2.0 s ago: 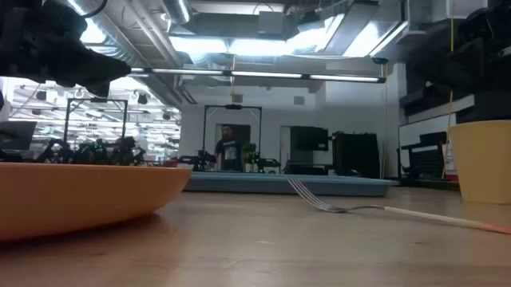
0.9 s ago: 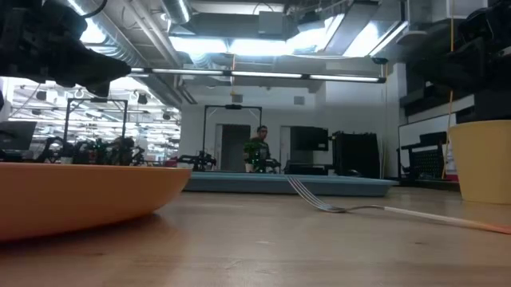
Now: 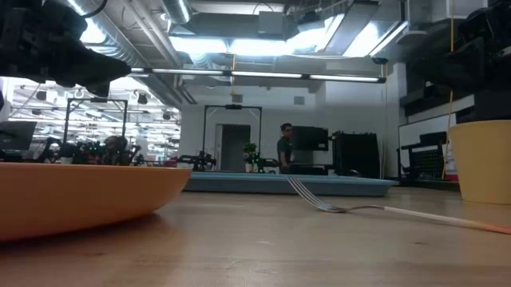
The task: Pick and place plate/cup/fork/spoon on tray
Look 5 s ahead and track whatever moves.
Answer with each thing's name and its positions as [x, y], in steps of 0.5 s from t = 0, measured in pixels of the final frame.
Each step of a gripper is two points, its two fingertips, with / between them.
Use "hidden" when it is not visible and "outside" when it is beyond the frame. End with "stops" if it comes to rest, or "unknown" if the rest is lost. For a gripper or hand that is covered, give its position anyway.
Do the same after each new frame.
left gripper: [130, 70]/[126, 66] [132, 71]/[128, 67] [133, 66]/[129, 61] [137, 71]/[133, 67] [139, 73]/[136, 69] stops
right gripper: [417, 72]/[420, 68] [415, 71]/[418, 67] [414, 70]/[418, 66] [410, 52]/[416, 47] outside outside outside [423, 61]/[420, 56] [446, 69]/[440, 65] [452, 85]/[445, 81] [464, 111]/[456, 107]

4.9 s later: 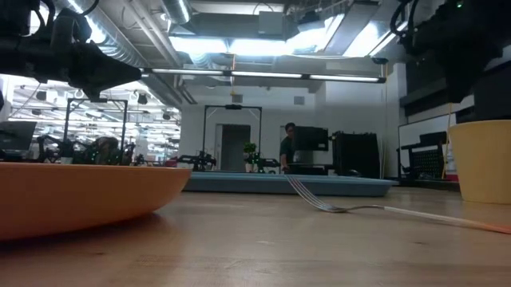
yellow cup: [489, 162] [489, 162] [464, 157] [438, 152] [357, 133] [324, 140] [323, 153] [323, 158] stops
right gripper: [457, 102]/[452, 97] [481, 137]/[467, 134] [463, 129]/[454, 126] [446, 121]/[442, 119] [368, 114]/[365, 111] [336, 124]/[334, 122] [336, 136]/[333, 134] [336, 141]/[333, 140] [336, 142]/[329, 140] [326, 120]/[320, 117] [362, 99]/[356, 94]

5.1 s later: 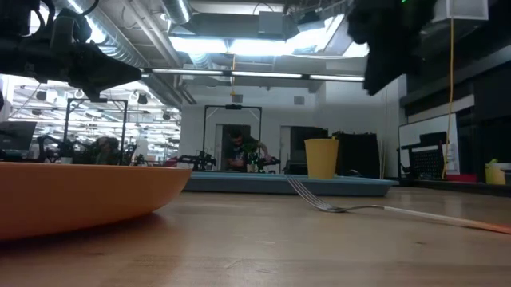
metal spoon: hidden hidden hidden hidden hidden hidden hidden [327, 134] [325, 152] [325, 170] hidden
right gripper: [372, 95]/[366, 89] outside outside outside outside outside outside [324, 134]/[321, 132] [325, 153]/[322, 152] [328, 172]/[325, 171] [337, 177]/[331, 176]

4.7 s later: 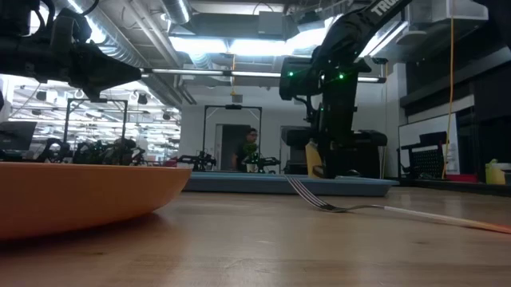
fork with orange handle: [399, 210] [399, 210] [399, 210] [399, 210] [399, 210] [399, 210] [403, 209] [326, 149] [296, 153] [298, 160] [299, 167]
right gripper: [331, 179]/[327, 178] [342, 176]/[334, 174] [353, 174]/[341, 171] [364, 171]/[348, 167] [388, 199]/[375, 194] [386, 215]/[375, 212] [368, 207]/[363, 206] [307, 144]/[302, 143] [295, 153]/[291, 152] [298, 161]/[294, 160] [302, 169]/[297, 168]

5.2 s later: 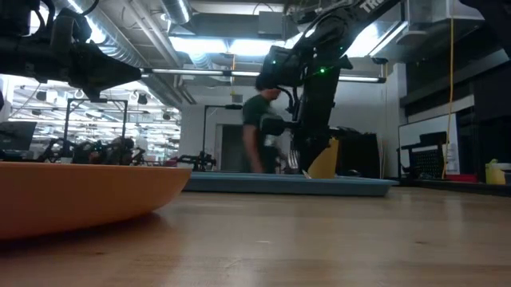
fork with orange handle: [301, 169] [301, 170] [303, 171] [302, 175] [302, 178] stops
right gripper: [304, 172]/[299, 171] [305, 173]/[300, 172] [307, 175]/[303, 174] [309, 176]/[303, 175] [311, 177]/[303, 177] [312, 167]/[302, 166] [312, 116]/[305, 115] [316, 92]/[307, 89] [274, 79]/[262, 72] [232, 95]/[218, 86] [188, 156]/[176, 148]

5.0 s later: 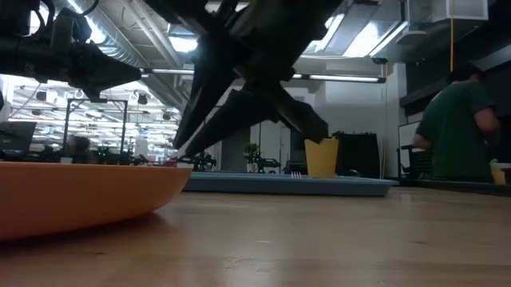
orange plate: [68, 198] [68, 198] [68, 198] [69, 198] [81, 182] [111, 120] [176, 137] [229, 152] [228, 163] [228, 169] [228, 172]
right gripper: [188, 156]/[176, 148] [203, 167]/[193, 163] [201, 161]/[181, 151] [192, 194]/[169, 172] [196, 167]/[184, 159] [225, 100]/[218, 96] [255, 116]/[250, 114] [279, 133]/[275, 132] [280, 153]/[276, 154] [285, 164]/[278, 165] [288, 165]/[277, 165]

